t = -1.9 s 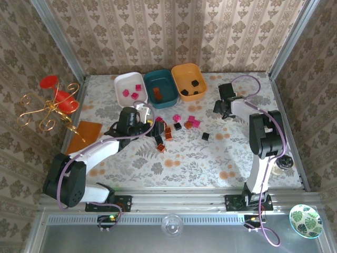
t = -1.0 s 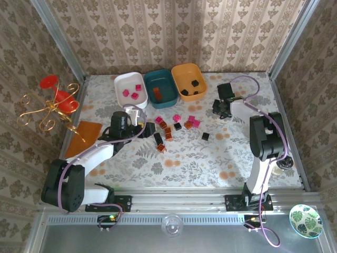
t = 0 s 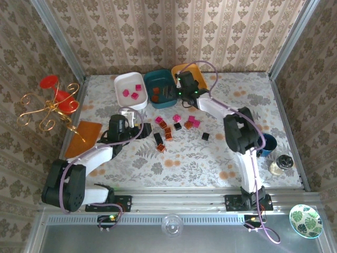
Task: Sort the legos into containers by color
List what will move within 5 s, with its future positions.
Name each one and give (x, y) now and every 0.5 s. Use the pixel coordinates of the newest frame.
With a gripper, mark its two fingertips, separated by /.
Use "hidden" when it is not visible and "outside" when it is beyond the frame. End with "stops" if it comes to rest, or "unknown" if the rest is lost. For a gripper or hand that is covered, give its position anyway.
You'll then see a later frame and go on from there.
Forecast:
pink lego brick: (176, 118) hidden hidden hidden hidden hidden (141, 101) stops
robot's left gripper: (139, 126)/(150, 125) (143, 126)/(154, 127) (146, 124)/(156, 126) (145, 124)/(156, 126) (128, 124)/(141, 123) (117, 125)/(130, 122) (119, 128)/(133, 125) (146, 125)/(158, 125) (167, 130)/(176, 133) (176, 129)/(184, 132) (175, 127)/(184, 130)
robot's right gripper: (166, 91)/(176, 92) (169, 116)/(179, 111) (172, 119)/(181, 115) (177, 116)/(183, 114) (169, 108)/(173, 107) (140, 90)/(144, 89) (135, 91)/(144, 91) (171, 97)/(181, 96) (207, 122)/(220, 121) (211, 121)/(225, 121) (211, 121)/(225, 120)

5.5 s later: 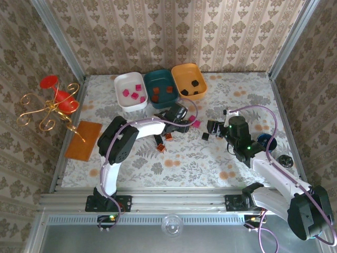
black lego brick: (205, 137) (205, 137) (205, 137) (205, 137) (205, 137) hidden hidden hidden hidden (183, 77) (183, 77)
robot's left gripper: (178, 123)/(186, 125) (178, 122)/(184, 124) (181, 92)/(187, 93) (181, 79)/(192, 81) (169, 90)/(182, 94) (155, 116)/(167, 119) (147, 125)/(160, 128) (144, 130)/(158, 133) (148, 129)/(161, 132) (148, 124)/(161, 125) (151, 122)/(163, 123)
robot's right gripper: (211, 121)/(225, 120) (211, 121)/(225, 121) (211, 121)/(225, 121) (211, 122)/(226, 121) (206, 131)/(219, 132) (202, 137)/(212, 138) (202, 132)/(208, 133) (198, 118)/(204, 119) (193, 83)/(197, 84) (188, 78)/(197, 81) (188, 100)/(199, 100)

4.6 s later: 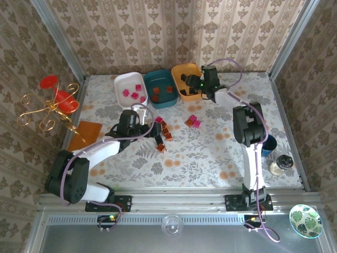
pink lego brick: (158, 120) hidden (158, 120) hidden hidden hidden hidden (140, 92) stops
robot's left gripper: (148, 124)/(160, 126) (152, 121)/(163, 122) (149, 126)/(159, 127) (151, 121)/(162, 122) (155, 118)/(161, 119) (142, 106)/(147, 106) (128, 86)/(134, 85) (126, 88)/(137, 86) (147, 115)/(158, 115) (149, 118)/(160, 119) (149, 118)/(160, 119)
robot's right gripper: (188, 80)/(197, 84) (190, 107)/(201, 107) (197, 119)/(210, 118) (198, 120)/(211, 119) (198, 120)/(211, 119) (178, 132)/(188, 126) (175, 133)/(186, 126) (187, 128)/(201, 124) (194, 128)/(206, 127) (196, 124)/(208, 123) (200, 118)/(208, 118)

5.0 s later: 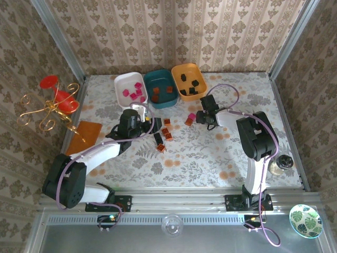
orange lego brick: (167, 122) (167, 122) (167, 122) (167, 122) (167, 122) (167, 122) hidden hidden hidden (163, 95) (164, 94)
robot's left gripper: (149, 118)/(160, 119) (141, 114)/(153, 114) (124, 116)/(136, 114) (122, 121)/(135, 119) (126, 127)/(139, 125) (149, 127)/(162, 128) (162, 120)/(173, 121) (167, 119)/(174, 121) (165, 110)/(171, 111) (160, 83)/(165, 83) (156, 85)/(166, 86)
robot's right gripper: (200, 118)/(208, 118) (199, 114)/(204, 115) (154, 97)/(158, 97) (139, 89)/(143, 89) (143, 90)/(152, 91) (175, 105)/(186, 104) (196, 121)/(210, 120) stops

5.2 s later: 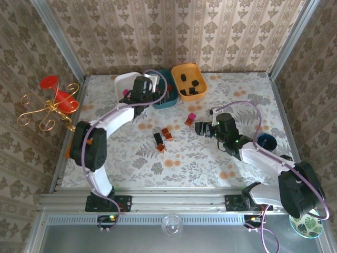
orange lego brick: (161, 148) (161, 148) hidden hidden hidden hidden hidden hidden hidden (161, 97) (161, 96)
robot's left gripper: (155, 92)/(166, 93) (160, 124)/(170, 127) (157, 137)/(168, 140) (156, 145)/(167, 148) (157, 146)/(165, 149) (162, 145)/(167, 147) (159, 127)/(163, 128) (155, 112)/(160, 112) (154, 91)/(159, 90) (153, 92)/(162, 92) (160, 125)/(170, 127)

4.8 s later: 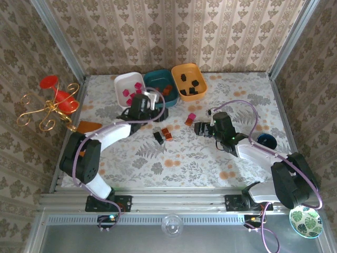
orange lego brick: (165, 131) hidden hidden hidden hidden hidden hidden hidden hidden (157, 94) (157, 94)
robot's left gripper: (156, 109)/(166, 110) (162, 130)/(171, 132) (164, 126)/(174, 129) (167, 126)/(176, 129) (167, 127)/(174, 130) (166, 120)/(171, 121) (156, 95)/(161, 96) (155, 82)/(162, 82) (148, 90)/(160, 91) (147, 121)/(158, 122) (143, 120)/(155, 122)
robot's right gripper: (197, 125)/(211, 124) (197, 125)/(211, 124) (197, 125)/(211, 124) (197, 125)/(211, 125) (197, 125)/(211, 125) (197, 125)/(211, 125) (197, 125)/(211, 125) (197, 126)/(211, 125) (192, 128)/(205, 127) (184, 125)/(197, 125) (183, 122)/(193, 122)

